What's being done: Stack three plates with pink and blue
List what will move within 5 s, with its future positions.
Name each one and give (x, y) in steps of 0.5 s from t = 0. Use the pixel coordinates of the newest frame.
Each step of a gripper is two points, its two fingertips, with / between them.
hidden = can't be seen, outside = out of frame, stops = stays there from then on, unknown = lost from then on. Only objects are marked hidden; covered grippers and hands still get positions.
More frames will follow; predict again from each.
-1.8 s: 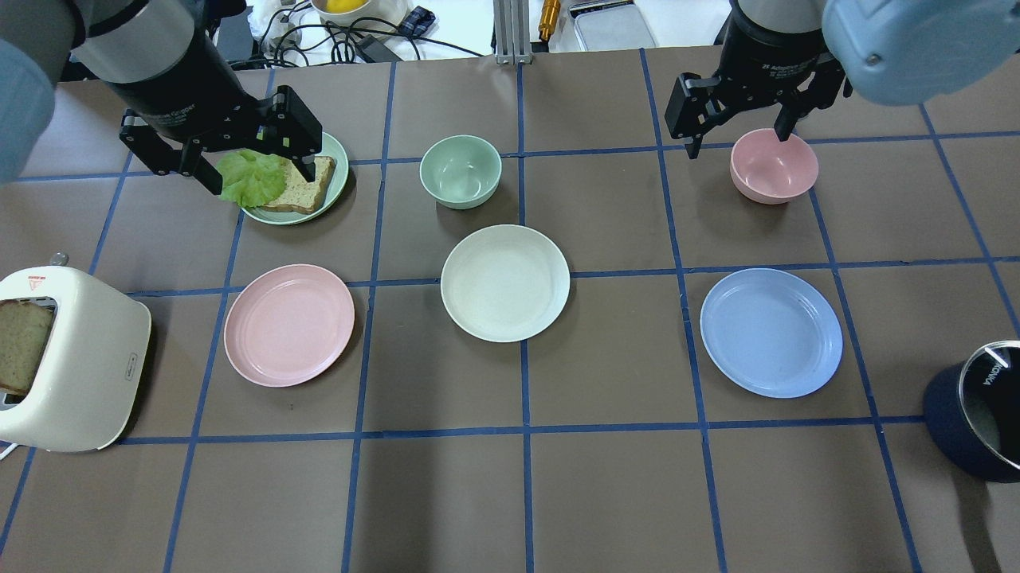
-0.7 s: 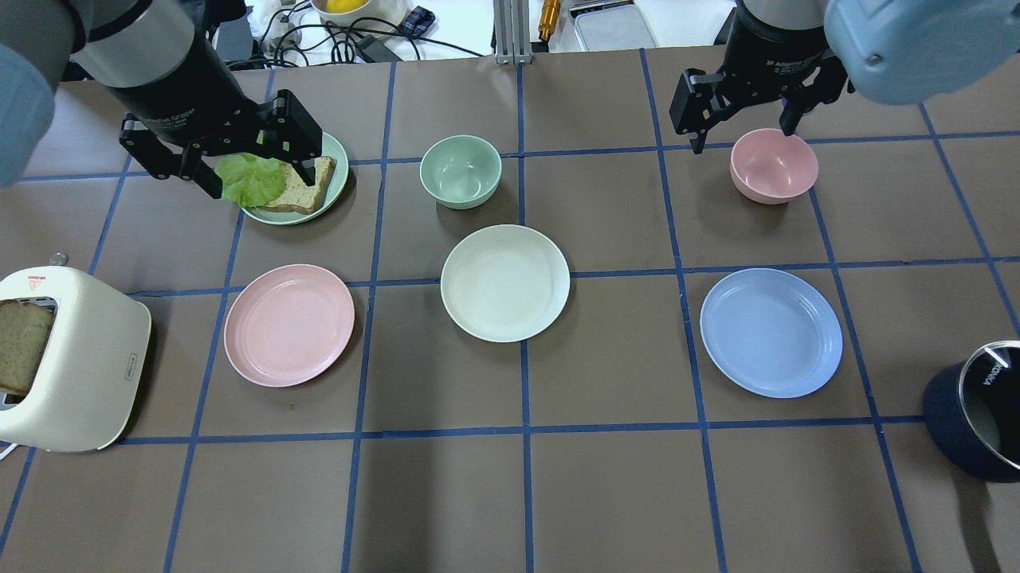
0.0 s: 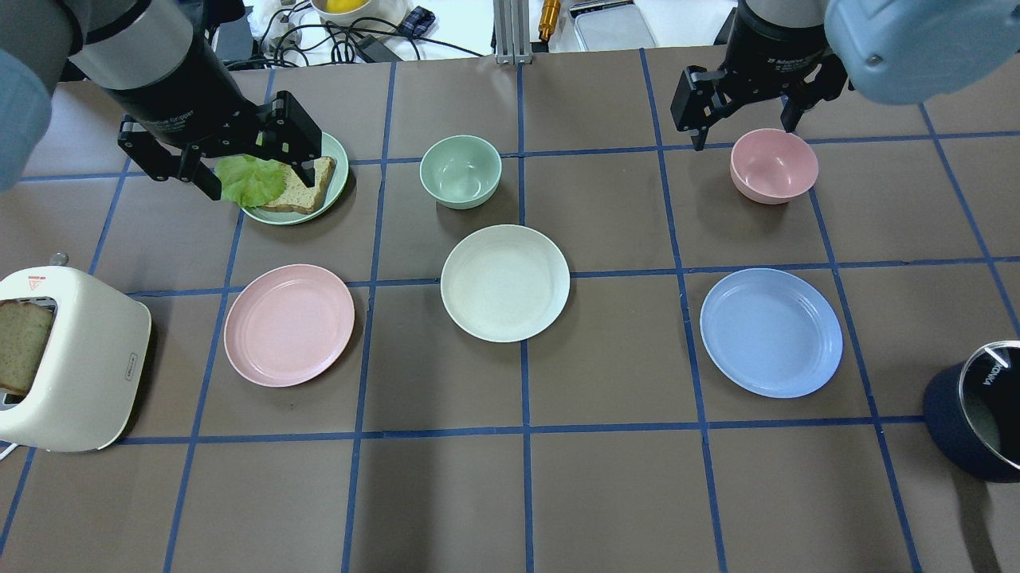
pink plate: (288, 325) (288, 325) (288, 325) (290, 325) (292, 326) (294, 328) (308, 320) (326, 310) (355, 297) (420, 275) (467, 272)
robot's left gripper: (223, 192)/(309, 179) (227, 195)/(311, 183) (257, 242)/(333, 231) (302, 293)/(365, 287) (326, 321)/(381, 318) (342, 329)/(377, 327) (355, 327)/(359, 327) (373, 312)/(376, 312) (421, 272)/(424, 272) (483, 252)/(486, 252) (529, 239)/(532, 239)

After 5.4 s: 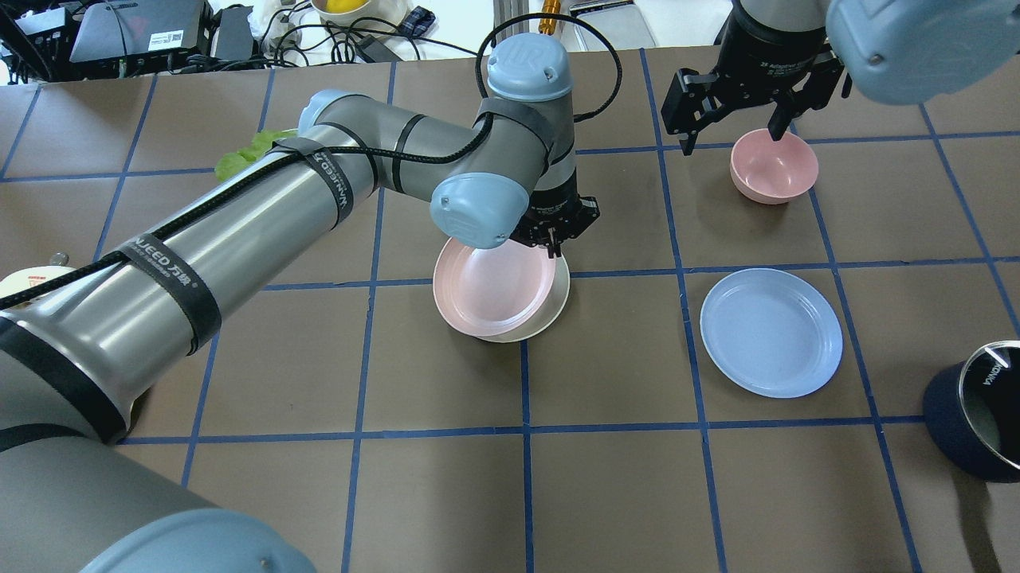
robot's left gripper: (551, 248)/(553, 248) (544, 252)/(563, 248) (512, 222)/(573, 208) (410, 155)/(478, 139) (272, 119)/(352, 99) (230, 109)/(313, 84) (235, 147)/(317, 121) (239, 174)/(321, 156) (234, 173)/(315, 163) (226, 181)/(310, 166) (196, 167)/(282, 146)
robot's right gripper: (688, 148)/(770, 135) (722, 156)/(802, 146) (796, 190)/(874, 183) (827, 224)/(901, 215) (820, 274)/(887, 265) (824, 303)/(883, 293) (823, 308)/(867, 300) (822, 309)/(858, 304) (819, 309)/(851, 305) (817, 314)/(843, 311) (820, 315)/(837, 313)

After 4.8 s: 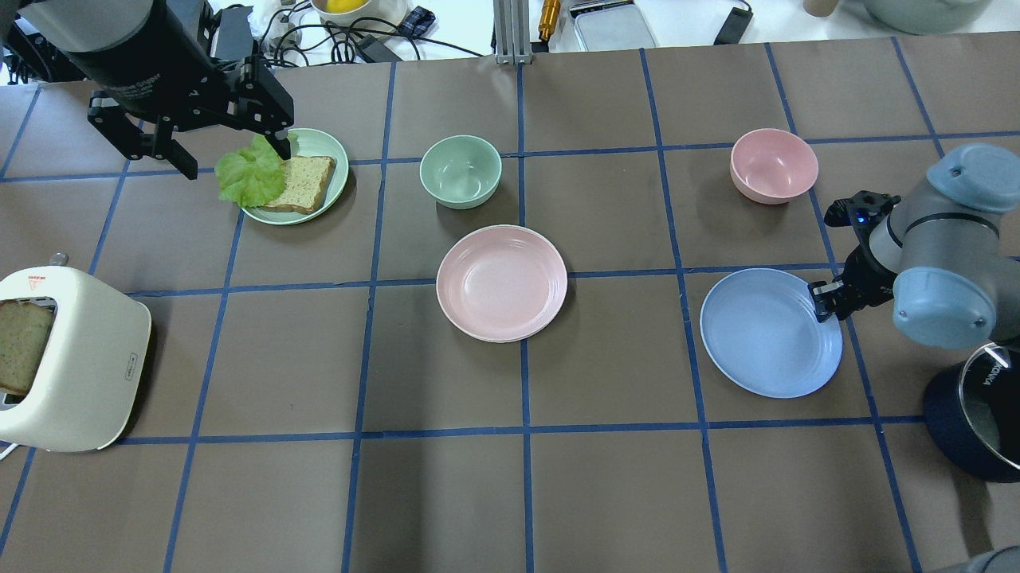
blue plate: (771, 333) (774, 322) (777, 311) (779, 300) (763, 281) (712, 256) (656, 232) (594, 225) (557, 230) (526, 236) (509, 253)
robot's right gripper: (820, 315)/(838, 313) (826, 315)/(832, 314) (838, 301)/(841, 301) (846, 285)/(849, 284) (835, 274)/(838, 274) (782, 250)/(785, 250) (729, 233)/(731, 233) (664, 230)/(667, 231) (612, 232)/(614, 233) (585, 246)/(588, 247) (570, 263)/(572, 264)

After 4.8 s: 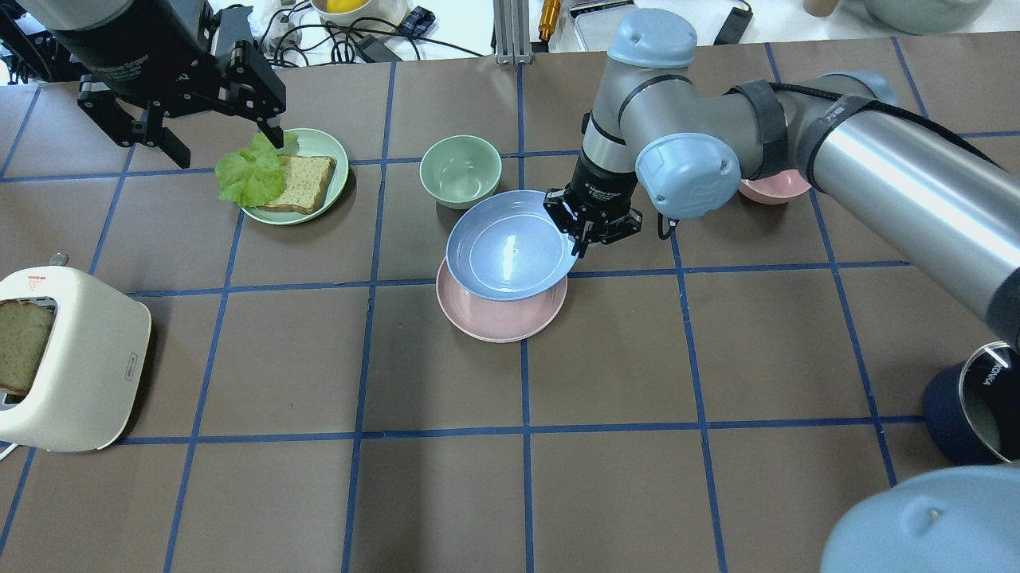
blue plate: (512, 245) (505, 267) (504, 263) (502, 261) (497, 267) (499, 273) stops
robot's right gripper: (572, 257)/(574, 257) (569, 273)/(572, 274) (567, 271)/(570, 272) (565, 271)/(567, 272) (559, 276)/(562, 277) (558, 275)/(563, 277) (549, 259)/(583, 270) (556, 197)/(602, 210) (588, 157)/(646, 163) (631, 151)/(698, 153) (658, 166)/(732, 165)

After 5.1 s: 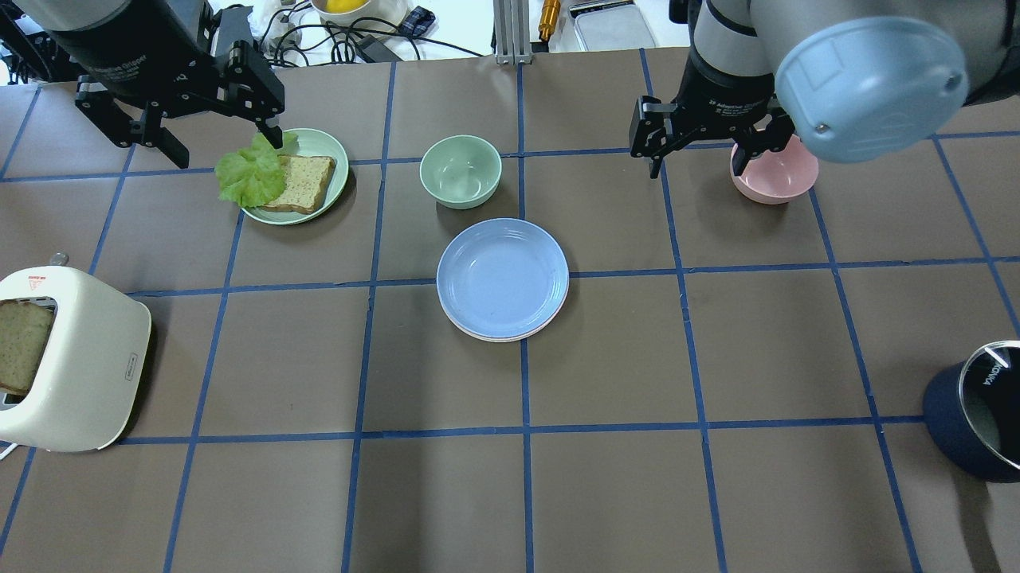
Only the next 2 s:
robot's right gripper: (656, 172)/(732, 170) (648, 196)/(729, 190) stops

